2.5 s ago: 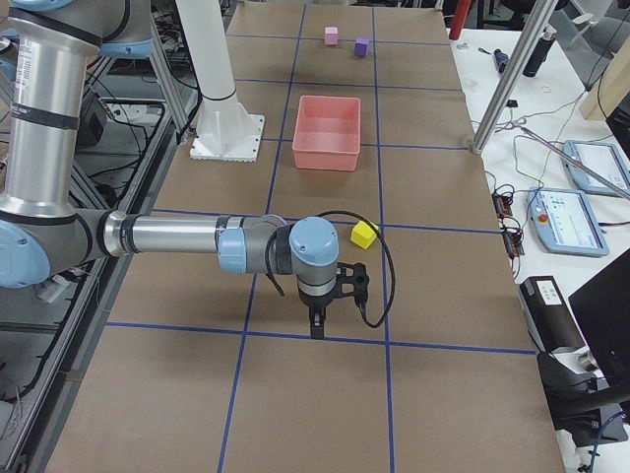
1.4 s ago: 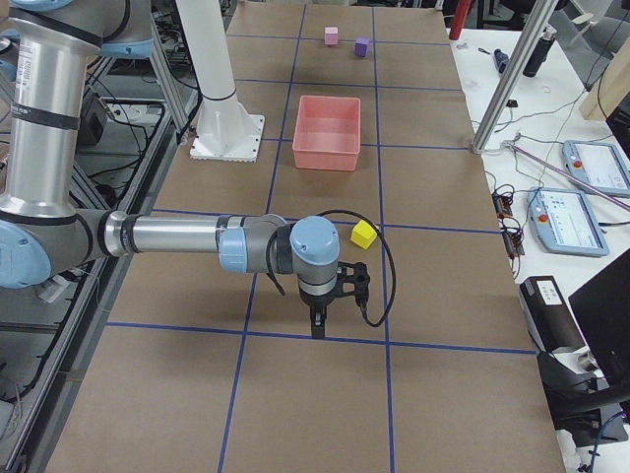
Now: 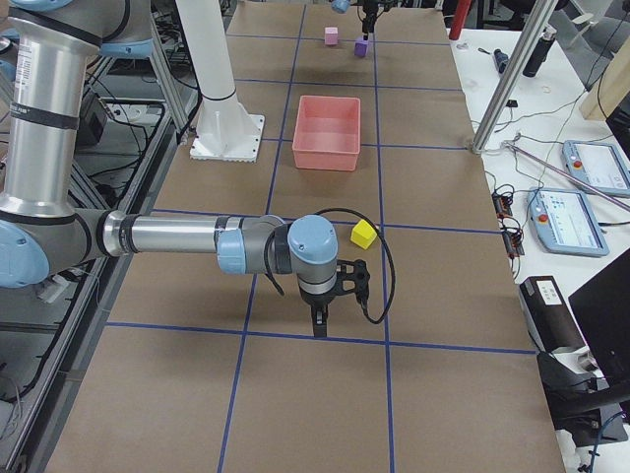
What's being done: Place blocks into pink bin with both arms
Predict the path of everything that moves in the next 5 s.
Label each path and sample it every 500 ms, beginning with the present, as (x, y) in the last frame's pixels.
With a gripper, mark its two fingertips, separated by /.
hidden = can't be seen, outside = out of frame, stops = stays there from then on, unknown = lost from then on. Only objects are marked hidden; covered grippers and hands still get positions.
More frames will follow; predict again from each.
purple block: (361, 47) (361, 47) (361, 47) (362, 47) (364, 44) (362, 47) (350, 61) (328, 90) (318, 111) (318, 124) (317, 135)
robot's left gripper: (370, 33)/(364, 40) (366, 37)/(361, 44) (365, 39)/(360, 47) (365, 42)/(360, 49) (368, 43)/(364, 48) (368, 42)/(366, 46) (352, 60)/(352, 62) (328, 94)/(329, 95) (314, 109)/(314, 113) stops
robot's right gripper: (321, 295)/(322, 330) (320, 297)/(321, 332) (320, 298)/(320, 334) (320, 299)/(320, 334) (320, 297)/(321, 333) (323, 295)/(324, 330) (328, 286)/(330, 320) (344, 260)/(345, 292) (348, 239)/(351, 267) (354, 217)/(363, 242) (352, 214)/(369, 233)

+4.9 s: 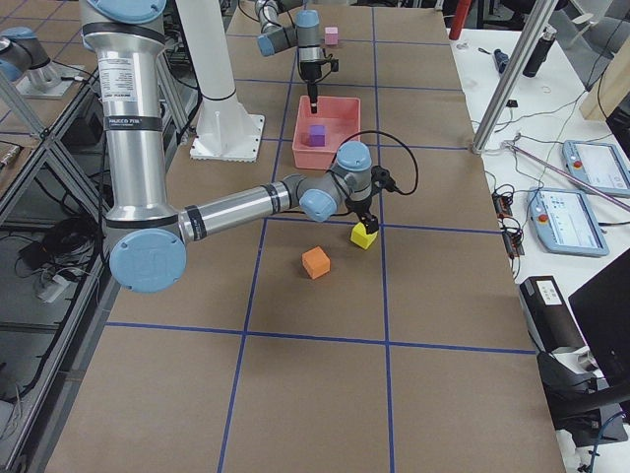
yellow block: (363, 234) (363, 234) (363, 234) (363, 234) (363, 218) (361, 199) (344, 164) (328, 128) (327, 135) (326, 145) (326, 154)
robot's left gripper: (313, 109)/(313, 114) (313, 109)/(313, 114) (313, 110)/(313, 115) (313, 110)/(314, 115) (315, 108)/(315, 113) (327, 76)/(323, 81) (340, 47)/(331, 55) (353, 30)/(342, 37) (358, 24)/(346, 30) (349, 17)/(340, 24) (333, 14)/(330, 22)
robot's right gripper: (353, 212)/(369, 232) (352, 221)/(371, 237) (354, 224)/(373, 241) (355, 227)/(373, 244) (360, 226)/(372, 237) (359, 193)/(367, 206) (342, 148)/(343, 163) (328, 123)/(326, 135) (325, 116)/(322, 128) (332, 117)/(326, 133) (345, 123)/(341, 140)

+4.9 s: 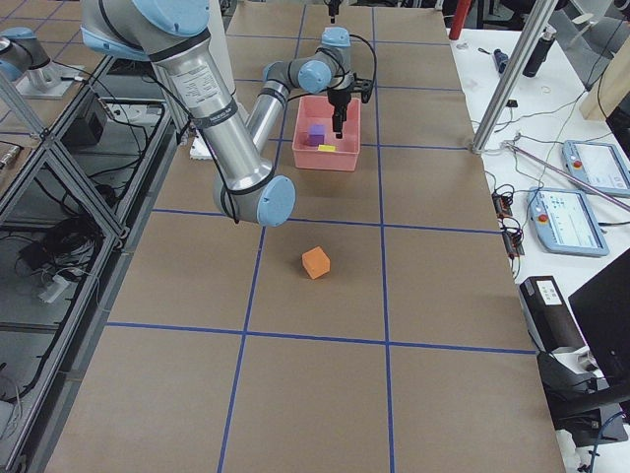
pink block: hidden hidden (331, 35) (331, 35) (331, 35) (332, 35) (332, 35) (339, 35) (348, 34) (345, 62) (340, 97)
robot's left gripper: (336, 14)/(332, 22) (330, 15)/(331, 22) (330, 17)/(331, 24) (331, 23)/(331, 30) (330, 26)/(330, 34) (331, 31)/(330, 38) (332, 34)/(332, 40) (339, 35)/(338, 39) (350, 33)/(349, 36) (348, 55)/(350, 57) (335, 91)/(337, 94)
robot's right gripper: (343, 122)/(339, 138) (345, 126)/(342, 143) (345, 129)/(342, 146) (345, 132)/(342, 148) (345, 135)/(343, 151) (344, 138)/(342, 155) (344, 138)/(343, 155) (348, 140)/(348, 157) (349, 160)/(353, 178) (345, 187)/(351, 208) (340, 215)/(349, 237)

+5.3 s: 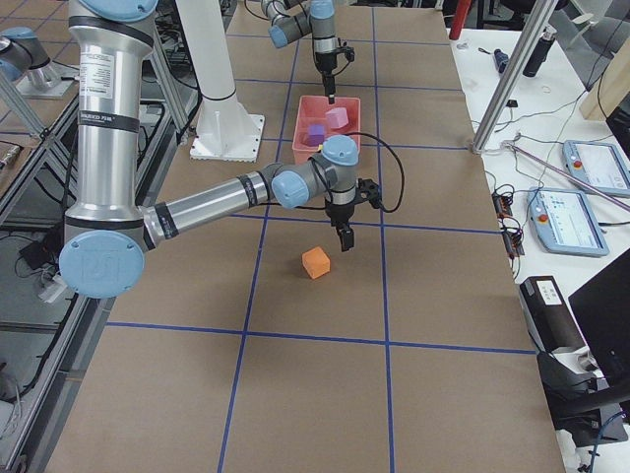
pink block: (337, 118) (337, 123) (338, 128) stops
orange block: (316, 262) (316, 262) (316, 262) (318, 259) (323, 248) (329, 236) (333, 201) (338, 161) (342, 126) (345, 135) (348, 143)
robot's left gripper: (328, 98)/(331, 104) (326, 99)/(329, 107) (326, 99)/(328, 107) (326, 99)/(328, 107) (326, 98)/(329, 105) (331, 76)/(329, 84) (343, 45)/(336, 53) (357, 24)/(347, 33) (358, 20)/(349, 26) (358, 20)/(349, 27) (360, 13)/(353, 21)
robot's right gripper: (335, 226)/(345, 249) (332, 235)/(342, 258) (315, 240)/(325, 263) (309, 247)/(319, 270) (312, 252)/(319, 268) (324, 232)/(329, 248) (341, 182)/(343, 199) (341, 137)/(340, 151) (343, 118)/(341, 131) (347, 116)/(343, 133) (364, 125)/(361, 145)

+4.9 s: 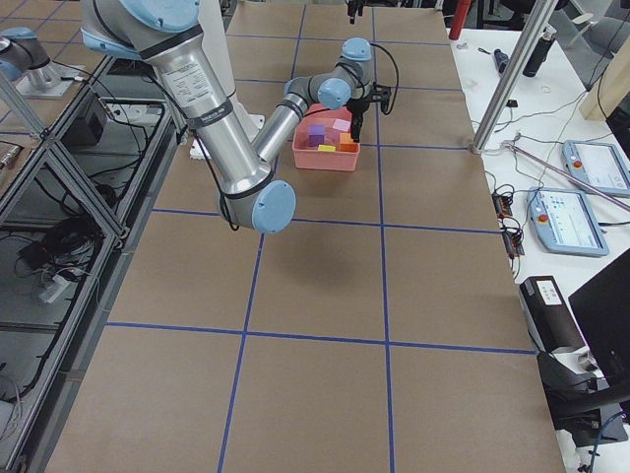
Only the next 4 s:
robot's left gripper: (358, 16)/(351, 24) outside/(360, 5) outside outside stops
robot's right gripper: (359, 123)/(356, 142) (377, 146)/(378, 168) (383, 188)/(388, 214) (365, 246)/(371, 276) (329, 302)/(332, 337) (305, 321)/(304, 358) stops

